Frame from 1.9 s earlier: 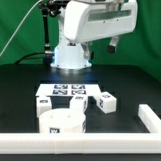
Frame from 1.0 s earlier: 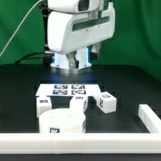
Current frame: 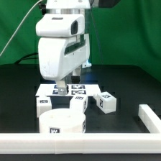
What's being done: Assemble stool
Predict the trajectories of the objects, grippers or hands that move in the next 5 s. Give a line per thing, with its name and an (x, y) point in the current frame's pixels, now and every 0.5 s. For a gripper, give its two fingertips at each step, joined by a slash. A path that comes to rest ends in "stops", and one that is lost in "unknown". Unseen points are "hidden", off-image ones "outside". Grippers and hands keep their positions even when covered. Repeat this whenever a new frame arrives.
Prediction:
round white stool seat: (62, 122) (62, 122) (62, 122) (63, 123) (63, 123) (57, 123) (59, 123) (74, 124) (110, 125) (125, 126) (126, 126)
gripper: (64, 94)/(74, 85) (64, 99)/(74, 89) (67, 112)/(75, 100) (67, 117)/(75, 105) (64, 123)/(72, 110) (66, 121)/(71, 113) (68, 117)/(68, 116) (76, 117)/(76, 116) (116, 118)/(116, 117) (131, 120)/(131, 119) (130, 121)/(131, 118)

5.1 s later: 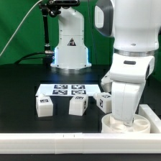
gripper: (130, 122)/(132, 115) (126, 106)/(133, 95) (107, 104)/(118, 95) (101, 104)/(118, 96) (96, 101)/(120, 97) (100, 99)/(125, 97) (98, 96)/(123, 95) (94, 94)/(118, 92) (93, 94)/(116, 92) (95, 99)/(119, 96) (96, 105)/(119, 102)

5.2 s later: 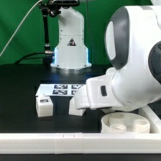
white tagged stool leg: (106, 102) (105, 102) (102, 93) (103, 85) (104, 82) (103, 82) (105, 81) (107, 84) (107, 87) (111, 90) (118, 96)
gripper: (96, 106)/(119, 103) (102, 106)/(113, 105) (100, 97)/(111, 95) (99, 89)/(112, 87) (100, 86)/(112, 84) (97, 82)/(111, 80) (98, 79)/(113, 77) (93, 81)/(109, 80) (97, 80)/(114, 78) (98, 82)/(116, 79) (108, 87)/(126, 85)

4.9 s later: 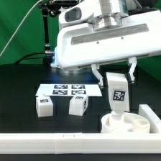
white tagged stool leg: (118, 95) (117, 103) (119, 105) (119, 107) (117, 108) (116, 109) (115, 109) (113, 110) stops
gripper: (108, 87)/(126, 84) (108, 96)/(126, 93) (109, 98)/(127, 95) (110, 101)/(127, 98) (108, 101)/(125, 99) (107, 101)/(124, 99) (105, 101)/(127, 98) (98, 98)/(132, 94) (94, 90)/(129, 85) (93, 92)/(128, 87) (100, 91)/(133, 83)

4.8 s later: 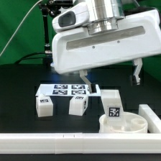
round white stool seat: (124, 126) (124, 126) (124, 126) (124, 126) (124, 126) (122, 126) (119, 126) (109, 126) (114, 126) (119, 126) (124, 126)
white tagged stool leg: (113, 110) (113, 110) (113, 110) (113, 110) (113, 110) (113, 110) (113, 110) (113, 109) (119, 109) (125, 109) (130, 110)
gripper: (97, 92)/(131, 86) (97, 93)/(129, 84) (97, 94)/(127, 85) (108, 97)/(127, 87) (112, 97)/(121, 88) (121, 104)/(117, 94) (118, 108)/(116, 97) (116, 106)/(116, 100) (114, 107)/(123, 102) (120, 106)/(134, 102) (121, 105)/(138, 103)

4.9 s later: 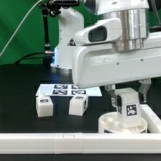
round white stool seat: (123, 126) (129, 126) stops
white tagged stool leg: (129, 109) (137, 110) (139, 110) (142, 111) (144, 111) (146, 111) stops
gripper: (121, 106)/(137, 103) (128, 106)/(146, 104) (131, 105)/(147, 105) (138, 104)/(149, 107) (136, 103)/(153, 108) (136, 92)/outside (134, 94)/outside (138, 91)/outside (142, 92)/outside (147, 95)/(155, 89) (153, 97)/(144, 92)

